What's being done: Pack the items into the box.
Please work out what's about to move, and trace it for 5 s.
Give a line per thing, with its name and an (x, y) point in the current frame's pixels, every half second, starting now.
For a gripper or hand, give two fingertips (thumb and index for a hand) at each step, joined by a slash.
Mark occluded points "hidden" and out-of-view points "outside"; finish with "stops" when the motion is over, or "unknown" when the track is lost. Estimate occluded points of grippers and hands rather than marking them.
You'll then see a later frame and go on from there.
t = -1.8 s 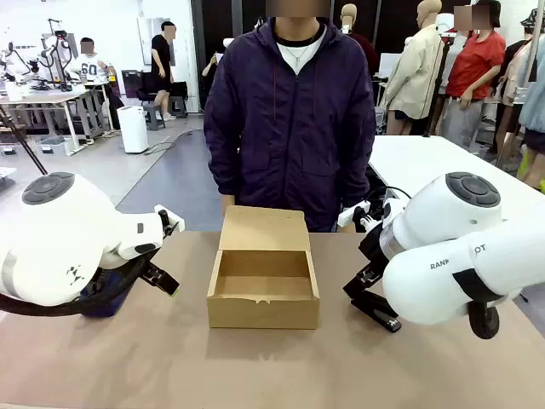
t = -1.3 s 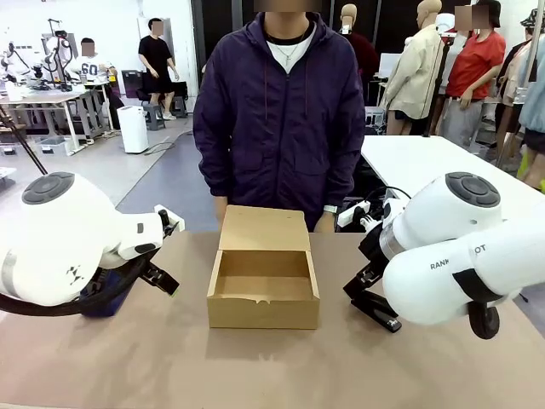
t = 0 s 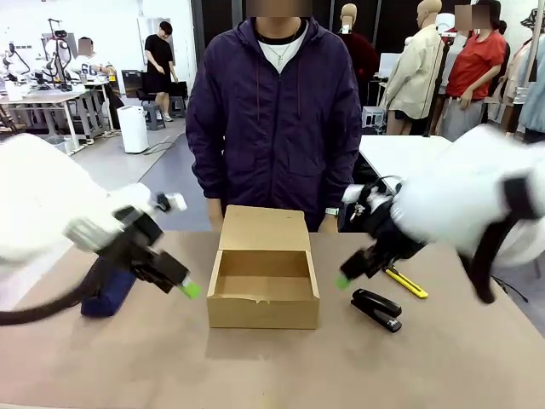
hand on the left: (221, 226)/(217, 236) (224, 223)/(221, 233) (218, 183)/(217, 194) (199, 117)/(199, 127) (182, 158)/(167, 170) (165, 199)/(135, 212) (183, 203)/(167, 212) (209, 216)/(203, 225) (223, 226)/(219, 236) stops
hand on the right: (319, 234)/(324, 245) (316, 234)/(320, 245) (313, 234)/(317, 244) (309, 233)/(313, 244) (308, 233)/(313, 243) (308, 233)/(312, 243) (307, 233)/(312, 243) (313, 233)/(317, 243) (318, 233)/(322, 243) stops
robot's left gripper: (193, 292)/(171, 287) (33, 166)/(35, 201) outside outside outside outside (42, 213)/outside (59, 233)/(14, 231) (74, 232)/(30, 231) (115, 258)/(80, 257) (128, 282)/(96, 283)
robot's right gripper: (367, 274)/(339, 282) (498, 197)/(493, 163) outside stops

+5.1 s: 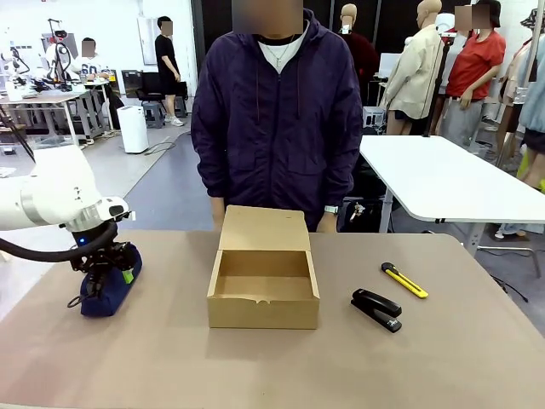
navy zippered pencil case: (111, 279) (111, 279) (112, 280) (113, 280) (106, 262) (79, 203) (86, 194) (144, 175) (245, 176) (248, 191) (241, 196)
robot's left gripper: (128, 282)/(96, 282) (126, 278)/(97, 279) (118, 281)/(104, 281) (111, 281)/(109, 281) (106, 270)/(104, 270) (76, 196)/(73, 196) (77, 200)/(74, 200) (149, 167)/(147, 167) (249, 170)/(249, 169) (260, 196)/(261, 195) (235, 199)/(236, 198)

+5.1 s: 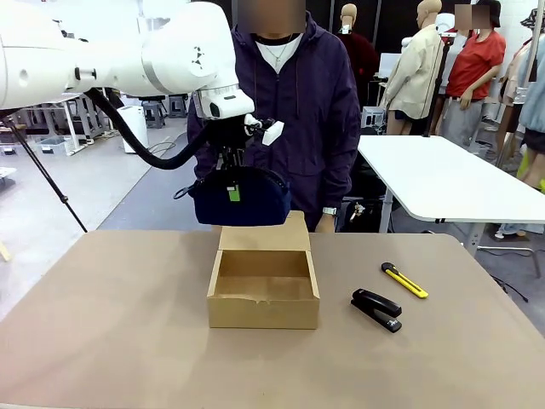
navy zippered pencil case: (240, 197) (255, 219) (260, 257) (267, 280) (268, 284) stops
robot's left gripper: (237, 200)/(238, 199) (249, 216)/(250, 215) (257, 255)/(258, 253) (266, 282)/(266, 281) (264, 285)/(264, 284) (262, 288)/(269, 278) (262, 285)/(273, 268) (249, 253)/(254, 238) (188, 187)/(180, 192) (42, 184)/(49, 210) (32, 185)/(40, 211)

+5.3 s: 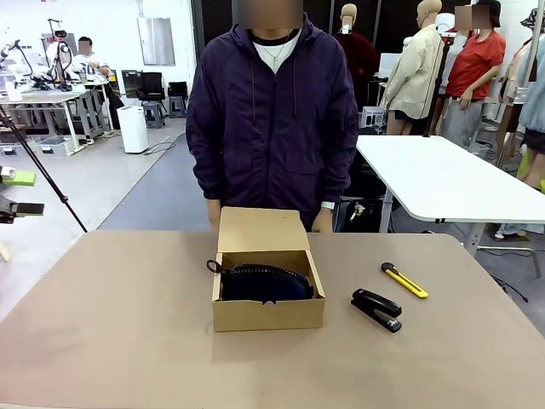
hand on the left: (220, 227)/(216, 236) (219, 226)/(216, 235) (217, 226)/(213, 235) (208, 227)/(204, 236) (211, 227)/(207, 236) (216, 227)/(213, 236) (222, 227)/(219, 236) (224, 227)/(220, 237) (224, 228)/(221, 237) (220, 228)/(217, 237) (217, 228)/(213, 238)
hand on the right: (313, 230)/(317, 239) (328, 182)/(339, 178) (337, 227)/(357, 246) (335, 238)/(359, 262) (334, 236)/(353, 256) (334, 234)/(346, 248) (333, 232)/(339, 241) (330, 234)/(335, 244) (327, 236)/(331, 245) (321, 236)/(325, 245) (315, 236)/(319, 245)
robot's right gripper: outside outside outside outside (511, 216)/(496, 188) (432, 243)/(410, 251) (434, 253)/(407, 266) (407, 288)/(381, 310) (383, 301)/(359, 322) stops

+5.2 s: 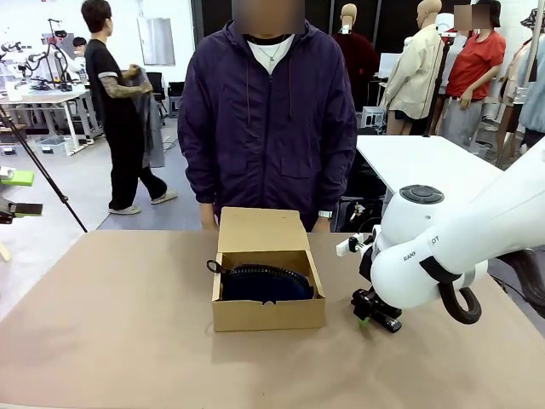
black stapler: (376, 309) (376, 309) (376, 309) (380, 309) (384, 309) (397, 307) (444, 295) (455, 298) (442, 275) (320, 222) (241, 255)
robot's right gripper: (386, 302)/(362, 321) (387, 300)/(362, 319) (386, 304)/(364, 321) (380, 307)/(369, 316) (380, 307)/(370, 315) (396, 301)/(387, 308) (449, 287)/(438, 292) (457, 295)/(445, 300) (443, 271)/(431, 276) (309, 215)/(303, 224) (239, 248)/(237, 260)

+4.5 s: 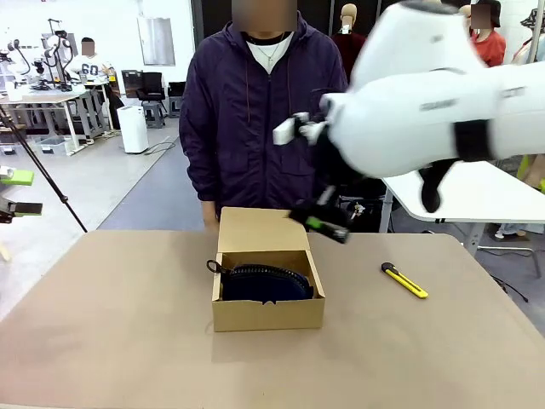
black stapler: (320, 222) (241, 255) (251, 280) (255, 295) (255, 306) hidden hidden hidden hidden hidden hidden
robot's right gripper: (309, 215)/(303, 224) (239, 248)/(237, 260) (249, 279)/(249, 291) (254, 287)/(254, 298) (256, 282)/(255, 299) (259, 271)/(258, 303) (259, 268)/(258, 300) (300, 216)/(292, 248) (440, 218)/(418, 223) outside/(539, 239) (542, 267)/outside

